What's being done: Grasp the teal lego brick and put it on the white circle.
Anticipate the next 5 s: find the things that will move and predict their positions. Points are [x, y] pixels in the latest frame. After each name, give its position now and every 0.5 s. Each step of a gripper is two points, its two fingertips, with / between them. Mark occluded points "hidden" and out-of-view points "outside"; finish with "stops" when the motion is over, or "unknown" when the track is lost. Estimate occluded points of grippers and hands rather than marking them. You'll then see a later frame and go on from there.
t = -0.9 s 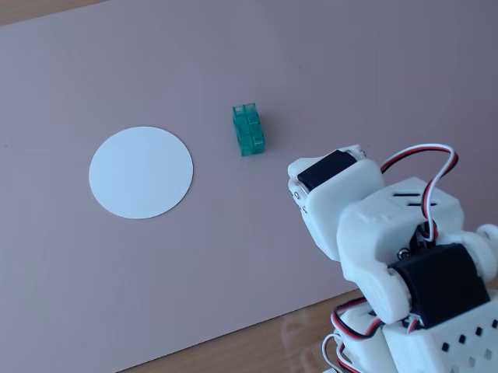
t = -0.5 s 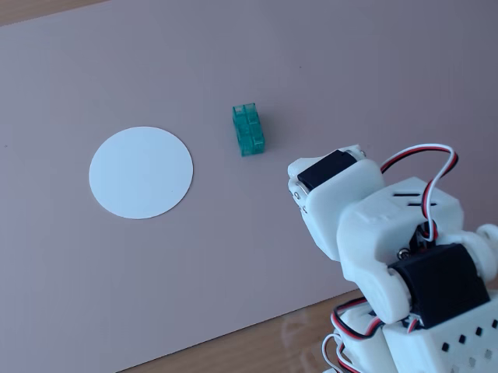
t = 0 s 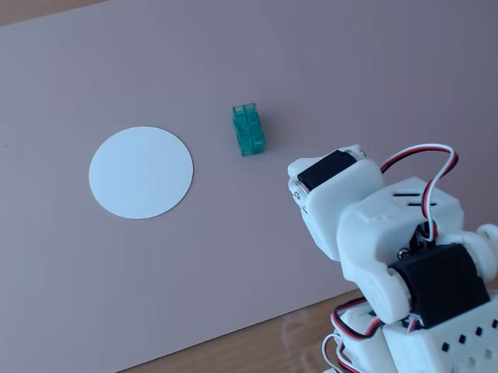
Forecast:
teal lego brick: [248, 129] [248, 129] [248, 129] [248, 129] [248, 129] [248, 129] [252, 128] [254, 127] [232, 68] [149, 82] [120, 116]
gripper: [297, 177]/[297, 177] [297, 177]/[297, 177] [298, 177]/[298, 176] [291, 129]/[291, 129] [274, 91]/[274, 91] [283, 112]/[251, 106] [265, 131]/[233, 129] [265, 136]/[251, 135] [244, 49]/[233, 38] [153, 47]/[141, 31] [126, 137]/[112, 127]

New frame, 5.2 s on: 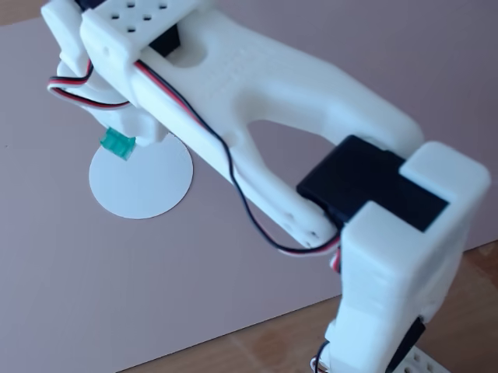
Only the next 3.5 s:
teal lego brick: [123, 135] [128, 162] stops
gripper: [134, 141]/[121, 131] [140, 150]/[111, 131] [142, 57]/[139, 55] [286, 33]/[286, 33] [304, 108]/[304, 108] [297, 166]/[297, 166] [296, 177]/[296, 177] [296, 177]/[295, 177]

